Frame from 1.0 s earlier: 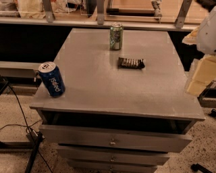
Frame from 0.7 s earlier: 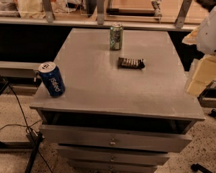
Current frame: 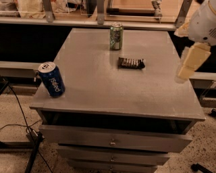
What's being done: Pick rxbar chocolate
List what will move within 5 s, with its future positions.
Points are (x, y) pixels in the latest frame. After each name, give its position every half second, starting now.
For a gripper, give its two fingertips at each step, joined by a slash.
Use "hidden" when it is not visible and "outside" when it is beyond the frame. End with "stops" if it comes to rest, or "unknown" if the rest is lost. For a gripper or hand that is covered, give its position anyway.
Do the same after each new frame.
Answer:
dark rxbar chocolate bar: (132, 64) (132, 64) (132, 64) (132, 64) (132, 64) (132, 64) (132, 64) (131, 64) (130, 64) (129, 67) (128, 70)
robot gripper: (179, 81)/(175, 33) (165, 71)/(164, 32) (144, 68)/(150, 33) (138, 69)/(143, 35) (137, 71)/(141, 39) (137, 76)/(140, 45) (136, 79)/(138, 49) (135, 80)/(138, 53) (133, 78)/(134, 58) (132, 76)/(132, 61) (130, 74)/(131, 64)

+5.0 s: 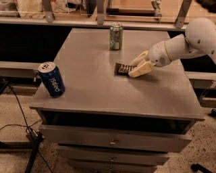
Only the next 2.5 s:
dark rxbar chocolate bar: (128, 70) (127, 69) (127, 67) (125, 64) (123, 62) (123, 62)
robot gripper: (130, 74)/(131, 64) (130, 73)/(130, 62) (130, 72)/(129, 61) (128, 69)/(127, 57) (127, 68)/(126, 55) (126, 68)/(125, 54)

